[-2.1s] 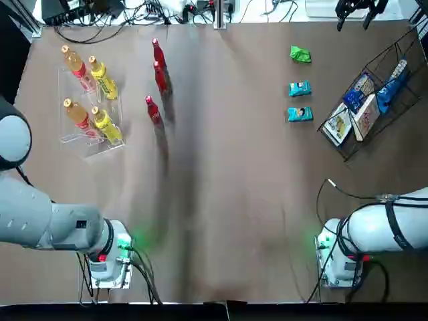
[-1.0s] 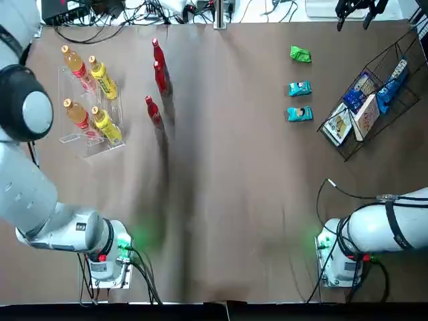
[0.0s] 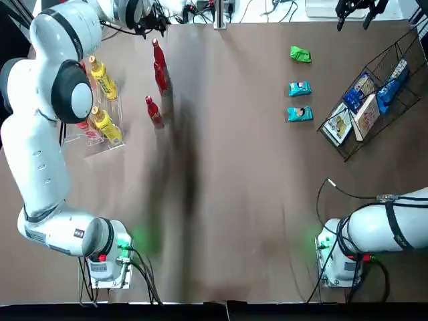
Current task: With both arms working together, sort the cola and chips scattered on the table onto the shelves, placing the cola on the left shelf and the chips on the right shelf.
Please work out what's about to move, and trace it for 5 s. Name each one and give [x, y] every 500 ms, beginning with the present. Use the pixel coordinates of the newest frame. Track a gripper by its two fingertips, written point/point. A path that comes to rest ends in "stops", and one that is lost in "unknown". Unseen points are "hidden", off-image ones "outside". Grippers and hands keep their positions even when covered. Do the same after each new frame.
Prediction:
red cola bottle: [159, 56] [159, 56] [159, 56] [159, 56] [157, 55] [156, 54] [140, 50] [96, 49] [65, 64] [62, 82] [60, 97]
green chip bag: [300, 54] [300, 54] [300, 54] [300, 54] [300, 54] [300, 54] [300, 54] [300, 54] [302, 53] [307, 49] [331, 37]
left gripper: [144, 38]/[163, 36] [145, 43]/[163, 40] [147, 49]/[162, 46] [149, 50]/[159, 47] [149, 47]/[158, 44] [149, 44]/[156, 41] [132, 34]/[139, 31] [84, 26]/[92, 23] [49, 41]/[57, 37] [46, 62]/[55, 59] [45, 79]/[54, 76]
right gripper: [339, 30]/[365, 29] [334, 36]/[359, 34] [320, 51]/[343, 51] [309, 48]/[328, 57] [306, 50]/[321, 60] [304, 51]/[313, 64] [302, 52]/[307, 64] [302, 52]/[305, 60] [303, 52]/[305, 57] [309, 47]/[312, 52] [333, 34]/[336, 38]

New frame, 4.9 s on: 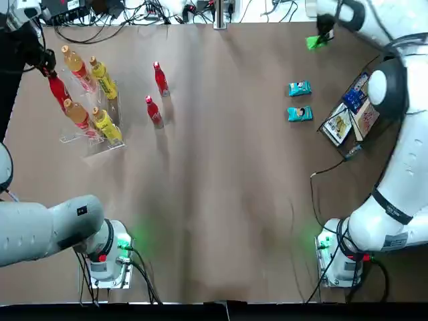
red cola bottle: [60, 94] [58, 103] [57, 111] stops
green chip bag: [317, 41] [368, 25] [413, 19] hidden [427, 45] [427, 45] [427, 45] hidden [427, 45] stops
left gripper: [46, 76]/[54, 73] [43, 86]/[52, 83] [39, 89]/[52, 90] [33, 78]/[54, 83] [52, 43]/[74, 46] [110, 46]/[131, 48] [139, 60]/[158, 59] [149, 67]/[164, 66] [151, 69]/[162, 67] stops
right gripper: [319, 39]/[322, 43] [370, 20]/[374, 24] [414, 13]/[417, 17] outside outside [412, 28]/[424, 31] [370, 28]/[380, 34] [319, 59]/[324, 65] [306, 71]/[310, 80] [300, 80]/[303, 89] [299, 85]/[301, 92]

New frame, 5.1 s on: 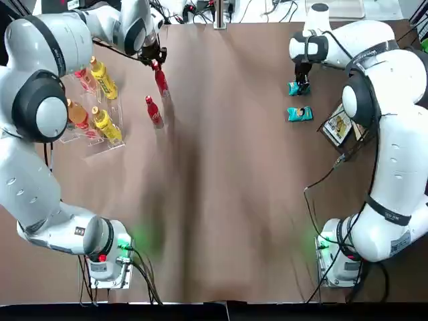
red cola bottle: [161, 80] [158, 78] [122, 61] [88, 64] [58, 77] [54, 83] [54, 89] [53, 93] stops
teal chip bag: [299, 88] [300, 85] [319, 67] [356, 52] [398, 40] [409, 41] [415, 43] [420, 46] [417, 52] [415, 59] [414, 62]
left gripper: [152, 68]/[160, 66] [150, 65]/[158, 63] [112, 42]/[121, 39] [75, 44]/[84, 41] [43, 57]/[51, 54] [35, 57]/[48, 57] [32, 55]/[50, 57] [38, 56]/[59, 60] [78, 70]/[98, 73] [119, 84]/[138, 87] [141, 95]/[156, 96]
right gripper: [300, 86]/[301, 92] [301, 83]/[301, 89] [319, 64]/[321, 70] [355, 48]/[359, 52] [396, 33]/[402, 37] [406, 33]/[412, 36] [412, 34]/[418, 37] [416, 36]/[422, 38] [414, 41]/[423, 43] [413, 46]/[424, 48] [402, 46]/[415, 49]

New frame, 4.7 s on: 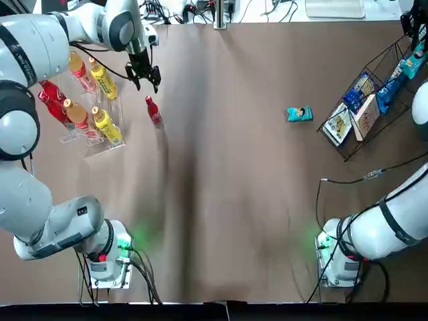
red cola bottle: [154, 112] [154, 112] [154, 112] [154, 112] [144, 96] [114, 58] [81, 44] [58, 44] [46, 46] [47, 61] [47, 70]
teal chip bag: [300, 114] [300, 114] [300, 114] [300, 114] [300, 114] [299, 114] [299, 113] [299, 110] [308, 98] [339, 74] [377, 60]
left gripper: [138, 90]/[156, 93] [143, 98]/[156, 99] [145, 103]/[155, 103] [145, 103]/[153, 102] [135, 84]/[144, 83] [103, 43]/[111, 41] [63, 26]/[72, 23] [36, 28]/[45, 24] [23, 29]/[32, 25] [25, 46]/[34, 42] [26, 55]/[35, 51]
right gripper: [412, 48]/[424, 51] [394, 44]/[407, 47] [360, 58]/[371, 61] [315, 85]/[322, 91] [302, 101]/[308, 109] [299, 109]/[303, 117] [300, 109]/[302, 114] [300, 106]/[302, 110] [309, 94]/[310, 98] [338, 68]/[341, 72] [376, 52]/[380, 55]

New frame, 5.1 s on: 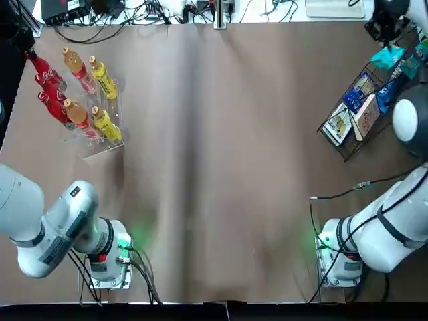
red cola bottle: [47, 72] [52, 74] [56, 76] stops
teal chip bag: [388, 57] [390, 67] [393, 77] [395, 84] stops
left gripper: [26, 57]/[35, 53] [30, 58]/[41, 55] [35, 59]/[47, 58] [41, 50]/[57, 52] [65, 32]/[87, 35] [97, 26]/[119, 28] [96, 24]/[118, 24] [90, 26]/[112, 25] stops
right gripper: [387, 49]/[391, 51] [392, 54]/[400, 56] [397, 59]/[408, 60] [397, 61]/[410, 61] [376, 54]/[389, 55] [349, 43]/[367, 48] [338, 36]/[362, 44] [335, 34]/[360, 41] [335, 36]/[359, 39] stops

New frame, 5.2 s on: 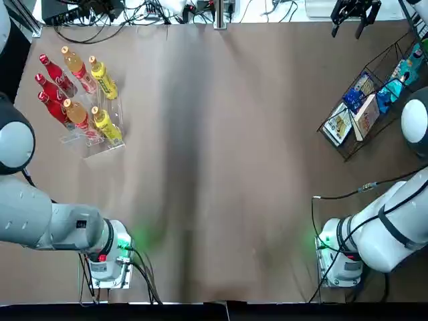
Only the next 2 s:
right gripper: [334, 37]/[357, 38] [334, 37]/[357, 38] [331, 37]/[355, 37] [337, 35]/[362, 33] [350, 37]/[375, 37]

